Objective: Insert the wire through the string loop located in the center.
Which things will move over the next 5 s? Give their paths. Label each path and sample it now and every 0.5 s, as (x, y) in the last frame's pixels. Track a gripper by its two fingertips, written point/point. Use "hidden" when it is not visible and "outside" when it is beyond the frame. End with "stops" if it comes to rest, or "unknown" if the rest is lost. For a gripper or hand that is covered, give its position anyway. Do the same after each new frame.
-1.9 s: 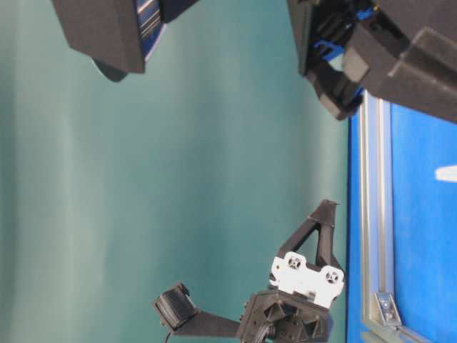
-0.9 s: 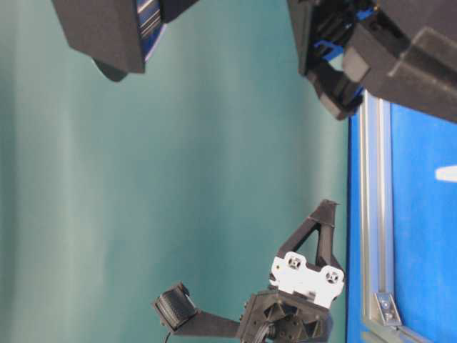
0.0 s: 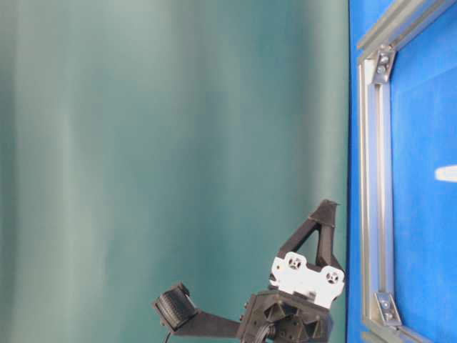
black wire with USB plug: hidden hidden (453, 109) (453, 109) (453, 109) (453, 109) (453, 109) (453, 109) (454, 120) (456, 136) hidden
left gripper: (331, 201)/(336, 202) (331, 201)/(336, 202) (331, 201)/(336, 202) (332, 200)/(336, 202) (332, 200)/(336, 202) (332, 200)/(336, 202) (332, 200)/(336, 202) (332, 200)/(336, 202) (332, 200)/(336, 202) (333, 201)/(337, 203) (340, 204)/(345, 207)
right gripper: outside outside (447, 61)/(453, 57) (447, 61)/(453, 57) (447, 61)/(453, 57) (447, 61)/(453, 57) (447, 61)/(453, 57) (447, 61)/(453, 57) (450, 74)/(455, 71) (454, 117)/(456, 115) (455, 166)/(456, 164)

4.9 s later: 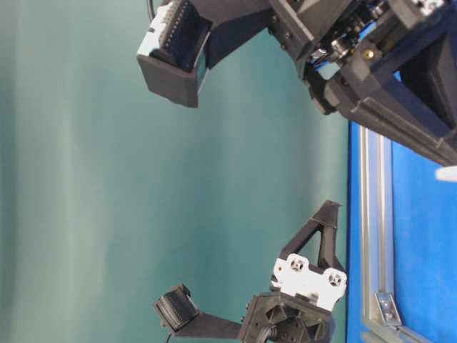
left gripper: (333, 202)/(338, 204) (367, 215)/(374, 218) (401, 229)/(409, 233) (424, 238)/(435, 244) (431, 240)/(448, 252) (429, 238)/(454, 258) (447, 244)/(456, 266) (456, 245)/(456, 269) (456, 243)/(456, 268) (456, 242)/(456, 267) (456, 243)/(456, 260)

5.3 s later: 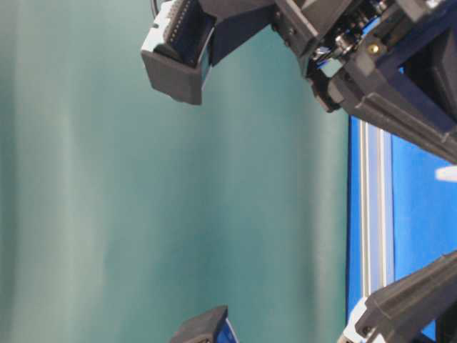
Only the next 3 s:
right gripper: (456, 164)/(456, 162) (456, 164)/(456, 161) (456, 163)/(456, 150) (455, 162)/(456, 134) (454, 162)/(456, 122) (450, 165)/(456, 127) (452, 164)/(456, 128)

